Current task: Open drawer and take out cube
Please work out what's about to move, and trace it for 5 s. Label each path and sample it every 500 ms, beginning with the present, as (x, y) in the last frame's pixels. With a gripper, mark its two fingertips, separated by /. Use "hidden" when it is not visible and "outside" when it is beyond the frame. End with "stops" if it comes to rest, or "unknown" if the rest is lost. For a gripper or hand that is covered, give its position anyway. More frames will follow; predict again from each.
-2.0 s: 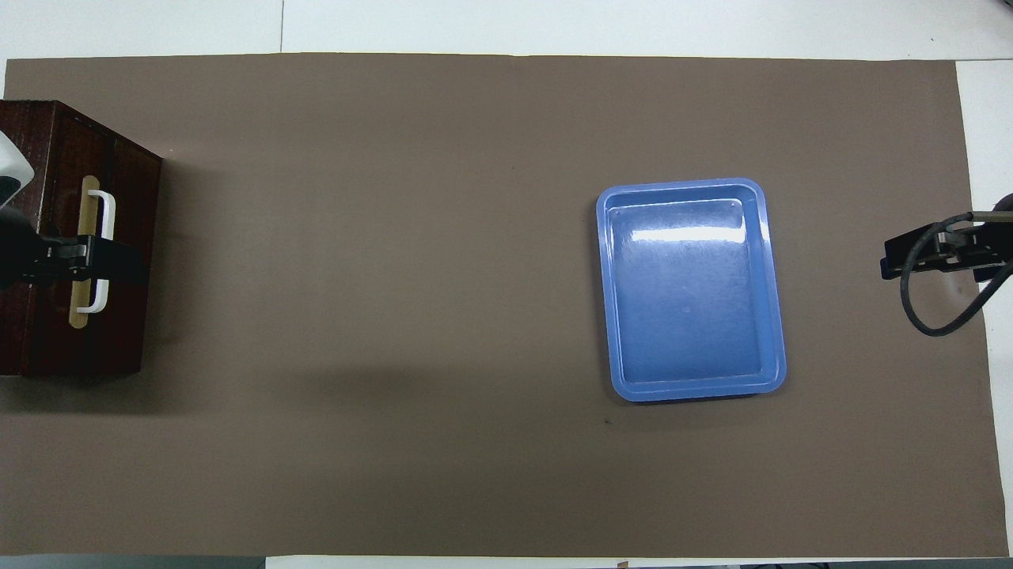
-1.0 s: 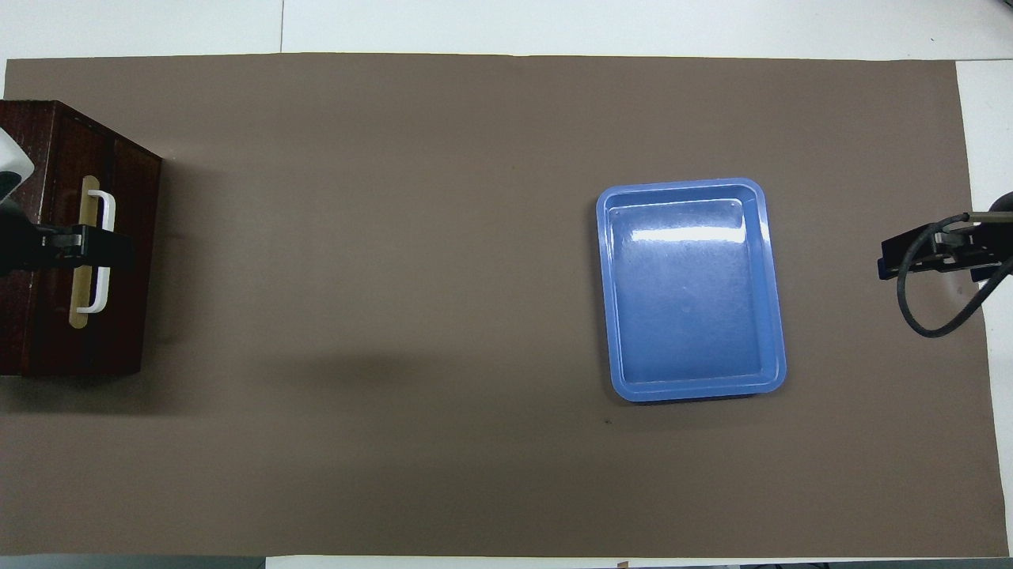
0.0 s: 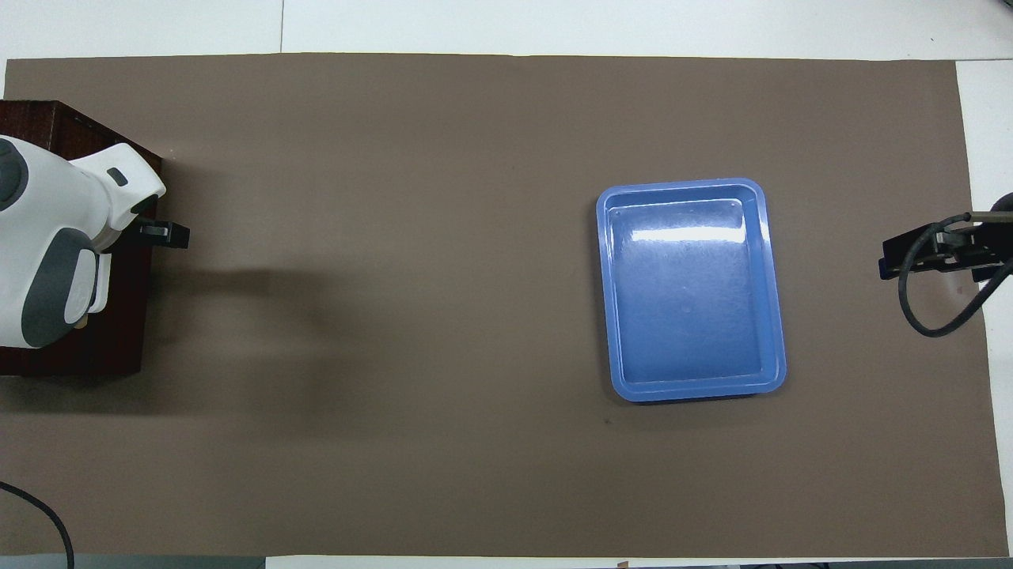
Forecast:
wooden drawer with white handle: (82, 245) (84, 245) (108, 242) stops
robot's left gripper: (170, 237)/(99, 228) (192, 237)/(123, 226) (245, 238)/(179, 222) (252, 241)/(185, 224) (210, 215)/(128, 216) (84, 197)/(12, 247) (72, 210)/(35, 280) (81, 223)/(60, 292) (87, 236)/(78, 303) (95, 242)/(90, 308) (94, 237)/(91, 303)

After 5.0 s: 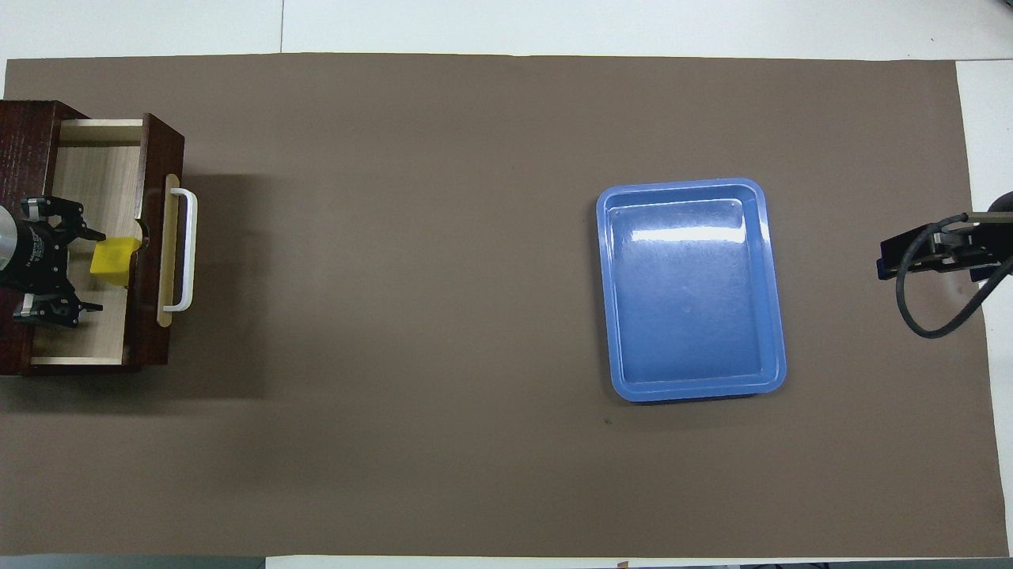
yellow cube: (114, 261) (114, 262) (114, 262) (114, 262) (118, 256) (139, 224) (326, 239) (414, 254) (426, 254) stops
robot's left gripper: (93, 236)/(90, 302) (86, 229)/(85, 295) (94, 225)/(94, 290) (102, 231)/(100, 289) (97, 238)/(94, 276) (98, 198)/(87, 242) (322, 217)/(320, 259) (394, 233)/(399, 274) (406, 236)/(412, 276) stops
robot's right gripper: (972, 272)/(885, 270) (973, 272)/(886, 270) (966, 274)/(880, 272) (932, 296)/(849, 285) (874, 316)/(799, 286) (780, 322)/(726, 270) (679, 332)/(648, 268) (588, 329)/(573, 263) (511, 331)/(496, 267) (482, 304)/(470, 238) (469, 295)/(459, 227)

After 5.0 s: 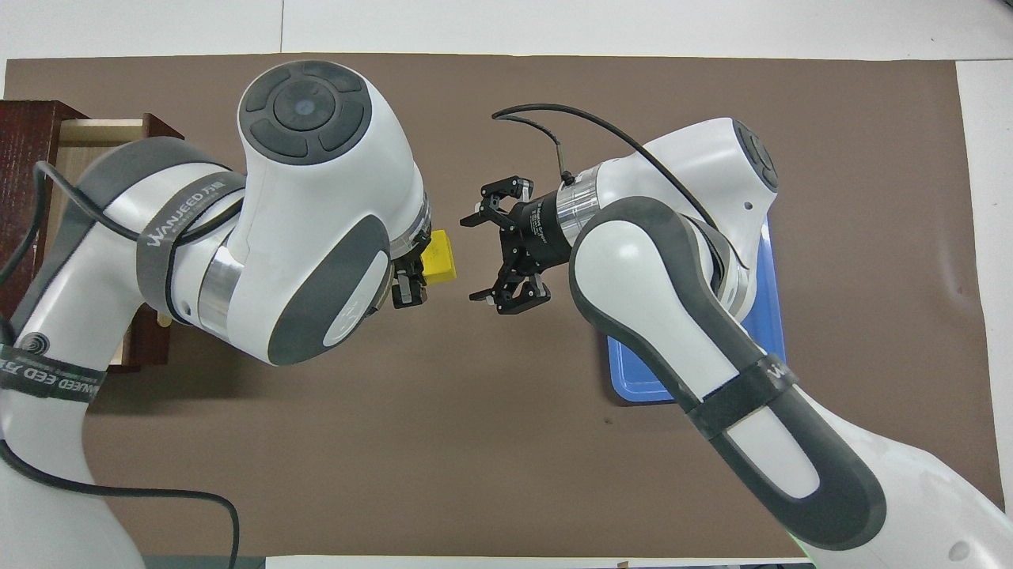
wooden drawer with white handle: (111, 242) (111, 242) (111, 242) (111, 242) (111, 242) (111, 242) (111, 242) (111, 242) (108, 243) (90, 245) (84, 245)
yellow cube: (432, 258) (432, 258) (431, 260) (432, 262) (431, 265) (496, 244) (539, 231) (649, 292) (668, 326) (671, 351) (669, 350)
robot's left gripper: (409, 238)/(416, 278) (408, 238)/(415, 278) (408, 245)/(415, 285) (409, 247)/(416, 287) (406, 239)/(414, 288) (346, 202)/(350, 273) (244, 211)/(234, 276) (178, 213)/(163, 277) (162, 216)/(143, 279) (95, 212)/(76, 276) (76, 214)/(58, 279)
robot's right gripper: (472, 293)/(462, 225) (452, 305)/(441, 237) (442, 298)/(434, 244) (440, 289)/(434, 248) (440, 289)/(434, 248) (467, 275)/(461, 234) (605, 259)/(597, 222) (659, 312)/(647, 278) (675, 348)/(663, 315) (677, 368)/(665, 336) (671, 365)/(661, 333)

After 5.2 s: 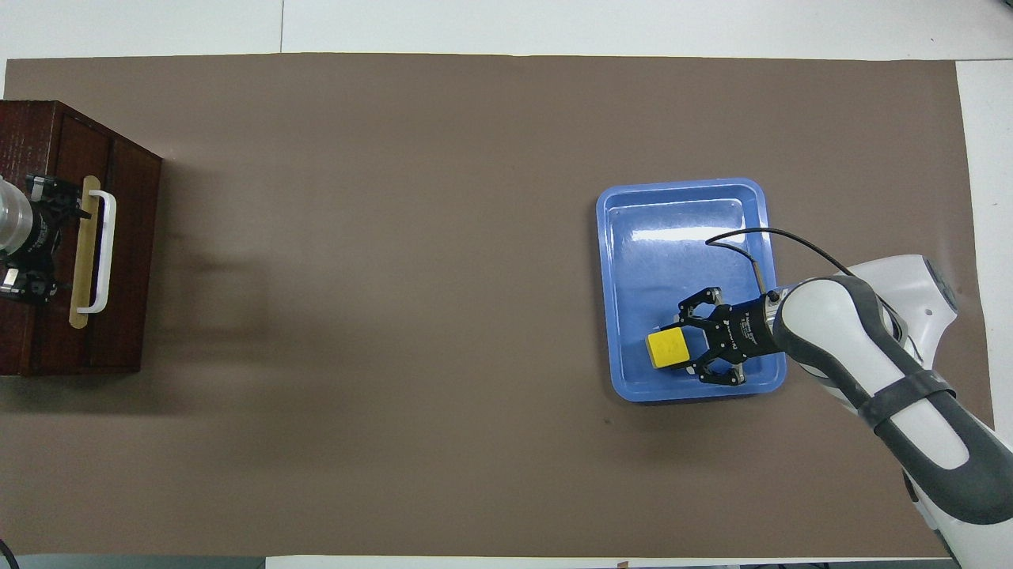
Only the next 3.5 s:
robot's left gripper: (77, 214)/(59, 278) (105, 191)/(79, 259) (119, 197)/(71, 264) (112, 230)/(38, 276) (124, 262)/(41, 283) (143, 272)/(59, 288) (149, 288)/(64, 300) (152, 288)/(66, 298)
robot's right gripper: (671, 363)/(662, 331) (669, 369)/(659, 331) (675, 363)/(662, 307) (726, 327)/(701, 266) (808, 296)/(755, 253) (885, 278)/(810, 267) (940, 250)/(857, 259) (944, 262)/(862, 273)

